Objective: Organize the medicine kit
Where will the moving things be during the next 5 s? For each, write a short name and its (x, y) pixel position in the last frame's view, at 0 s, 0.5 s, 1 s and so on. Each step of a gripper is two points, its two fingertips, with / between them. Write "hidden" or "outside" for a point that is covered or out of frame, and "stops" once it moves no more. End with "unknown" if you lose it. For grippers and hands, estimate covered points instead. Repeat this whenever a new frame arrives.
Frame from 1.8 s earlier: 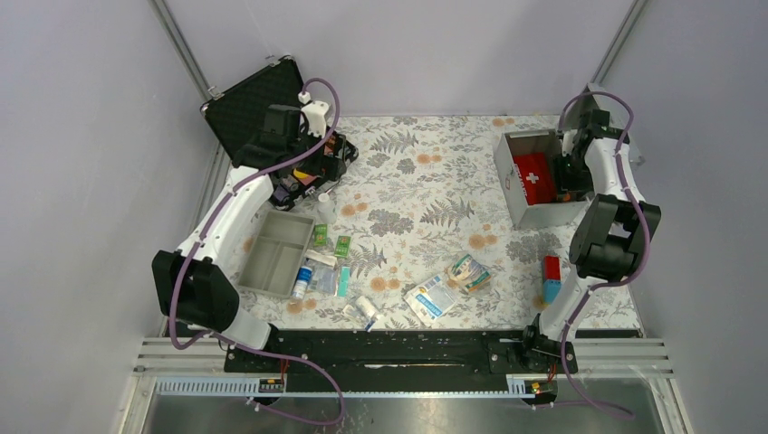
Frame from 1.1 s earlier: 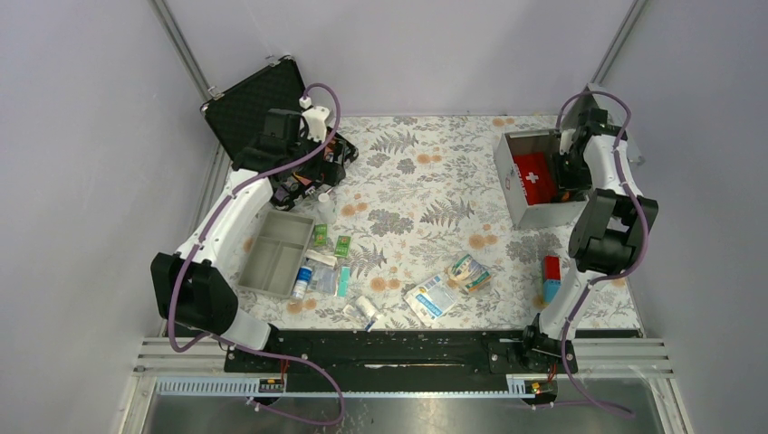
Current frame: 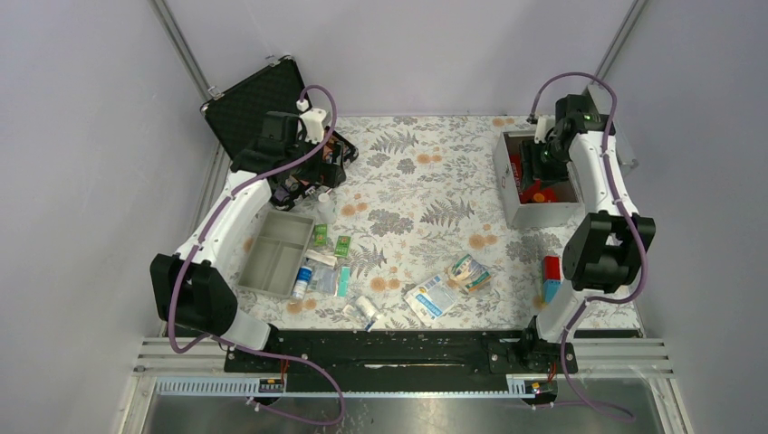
grey metal medicine box: (556, 169) (556, 169) (556, 169) (557, 170) (568, 158) (547, 170) (525, 184) (506, 195) stops
red first aid pouch: (534, 179) (534, 179) (534, 179) (535, 180) hidden hidden hidden (479, 206) stops
brown bottle with orange cap: (540, 195) (541, 195) (542, 196) (544, 199) hidden hidden hidden (467, 228) stops
robot's right gripper: (522, 189)/(539, 188) (533, 194)/(549, 191) (537, 200)/(545, 198) (538, 203)/(547, 202) (543, 170)/(552, 169) (538, 182)/(546, 181) (483, 208)/(490, 205) (472, 224)/(472, 224) (470, 218)/(473, 215) (483, 227)/(483, 226) (478, 222)/(487, 216)

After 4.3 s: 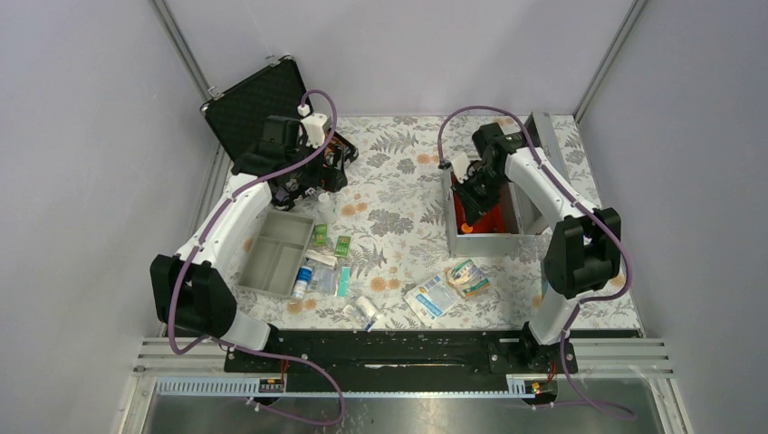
brown bottle with orange cap: (467, 228) (467, 228) (467, 228) (467, 228) (467, 228) (467, 228) (471, 227) (484, 227) stops
robot's left gripper: (315, 173)/(346, 181) (315, 173)/(346, 181) (315, 173)/(346, 181) (315, 173)/(346, 181) (315, 173)/(346, 181) (315, 173)/(346, 181) (316, 173)/(346, 181) (316, 173)/(347, 181) (309, 175)/(340, 185) (312, 191)/(333, 197) (316, 194)/(332, 199)
robot's right gripper: (469, 224)/(470, 223) (493, 223)/(497, 220) (471, 222)/(480, 217) (475, 228)/(481, 224) (480, 233)/(488, 227) (469, 228)/(477, 223) (476, 228)/(484, 224) (504, 226)/(513, 221) (492, 213)/(502, 207) (482, 194)/(494, 188) (483, 194)/(495, 187)

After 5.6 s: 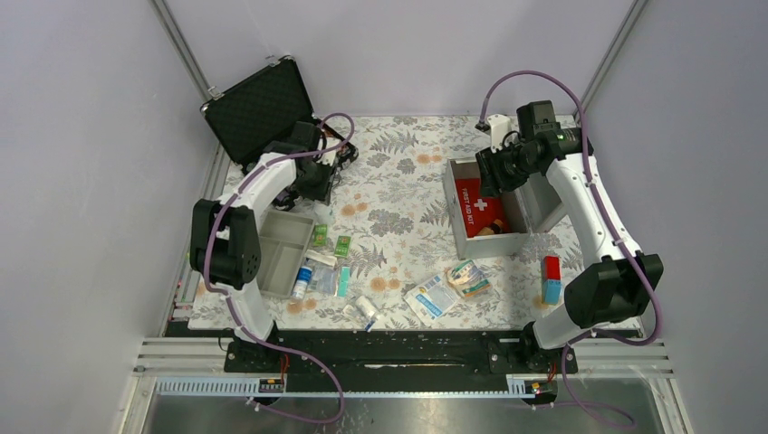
white bottle with green label: (323, 207) (373, 179) (387, 181) (391, 181) (423, 182) (456, 183) (486, 185) (488, 211) (490, 216) (492, 223) (493, 227)
robot's left gripper: (320, 200)/(328, 202) (363, 168)/(369, 170) (380, 173)/(383, 173) (381, 175)/(384, 175) (382, 175)/(384, 175) (369, 170)/(377, 171) (364, 171)/(373, 172) stops
robot's right gripper: (480, 195)/(491, 188) (432, 199)/(449, 175) (394, 198)/(402, 175) (390, 199)/(394, 183) (390, 199)/(394, 185) (426, 214)/(429, 199) (497, 198)/(499, 183) (500, 213)/(497, 199) (502, 224)/(498, 210) (504, 232)/(500, 219) (506, 237)/(502, 223)

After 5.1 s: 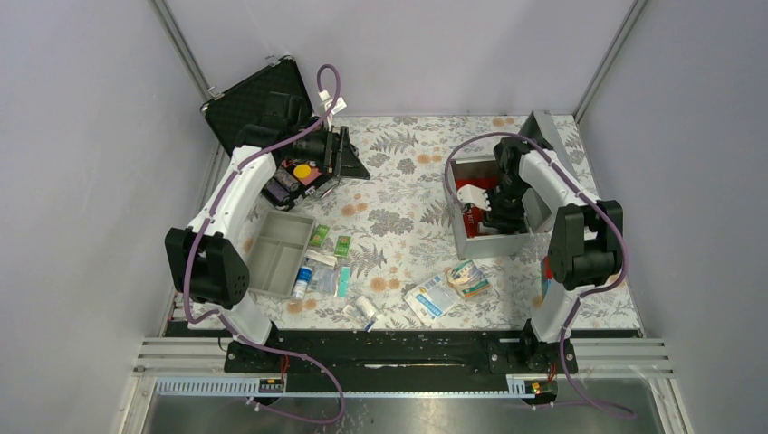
robot's left gripper: (359, 172)/(369, 174) (335, 176)/(354, 180) (311, 228)/(333, 233) (291, 191)/(326, 193) (311, 207)/(338, 218) (314, 201)/(340, 214) (318, 187)/(346, 199) (321, 187)/(349, 199) (310, 183)/(340, 189) (313, 189)/(345, 195) (304, 184)/(336, 187)
robot's right gripper: (506, 235)/(502, 220) (498, 219)/(498, 200) (462, 216)/(472, 200) (466, 281)/(472, 259) (465, 277)/(471, 256) (479, 306)/(475, 284) (469, 298)/(467, 285) (462, 266)/(462, 266) (460, 298)/(465, 276) (466, 308)/(471, 289) (474, 295)/(474, 295)

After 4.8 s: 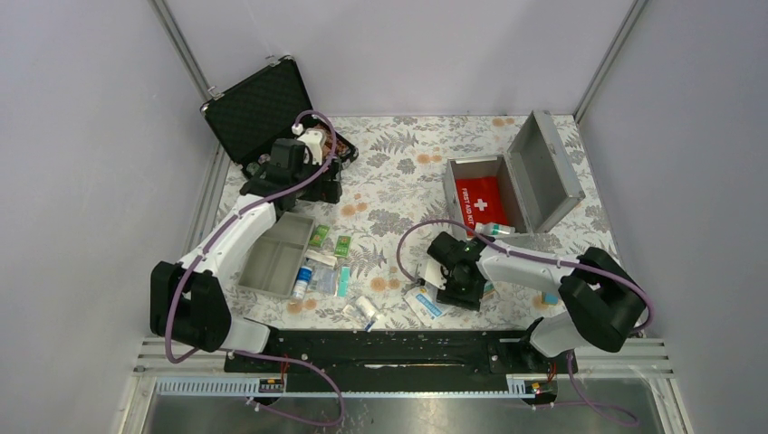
tan and teal bandage packet: (475, 285) (451, 263) (446, 208) (473, 178) (467, 185) hidden hidden hidden hidden (457, 199) (457, 199)
robot's left gripper: (309, 186)/(340, 191) (297, 179)/(328, 180) (294, 159)/(325, 162) (291, 165)/(322, 168) (289, 173)/(320, 176) (289, 173)/(320, 177) (291, 173)/(322, 177) (297, 181)/(328, 185) (300, 192)/(332, 193) (276, 189)/(311, 185) (265, 195)/(299, 189)
robot's right gripper: (471, 307)/(474, 291) (459, 271)/(459, 271) (459, 208)/(459, 208) (486, 175)/(486, 175) (472, 186)/(472, 186) (453, 200)/(461, 195) (442, 198)/(452, 189) (439, 268)/(435, 253) (422, 291)/(413, 279) (419, 297)/(410, 287) (415, 307)/(415, 307)

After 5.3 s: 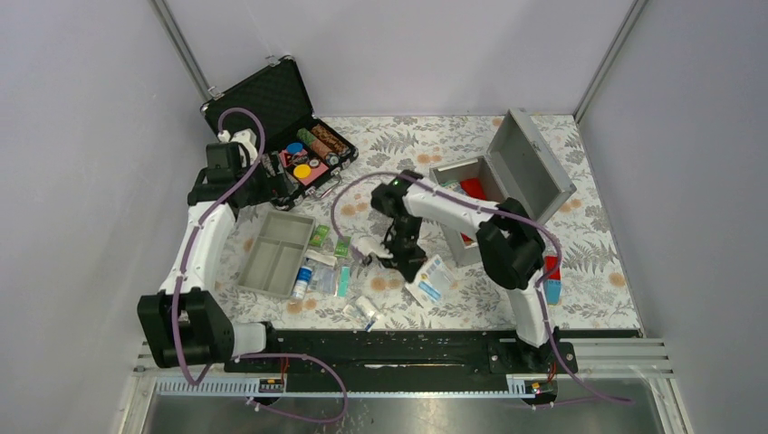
white and blue flat packet: (431, 283) (410, 266) (388, 248) (377, 239) (380, 239) (449, 171) (473, 191) stops
robot's left gripper: (262, 196)/(293, 187) (265, 183)/(294, 172) (278, 193)/(303, 181) (279, 196)/(306, 186) (280, 195)/(307, 184) (288, 172)/(315, 162) (293, 171)/(320, 162) (292, 173)/(321, 168) (285, 177)/(316, 173) (286, 207)/(317, 203) (316, 210)/(337, 230)
robot's right gripper: (411, 283)/(411, 283) (399, 210)/(399, 210) (385, 226)/(394, 216) (382, 237)/(393, 228) (387, 234)/(387, 234) (457, 166)/(457, 166) (484, 189)/(484, 189) (480, 191)/(489, 186) (477, 182)/(495, 173) (480, 182)/(484, 180) (480, 194)/(481, 193)

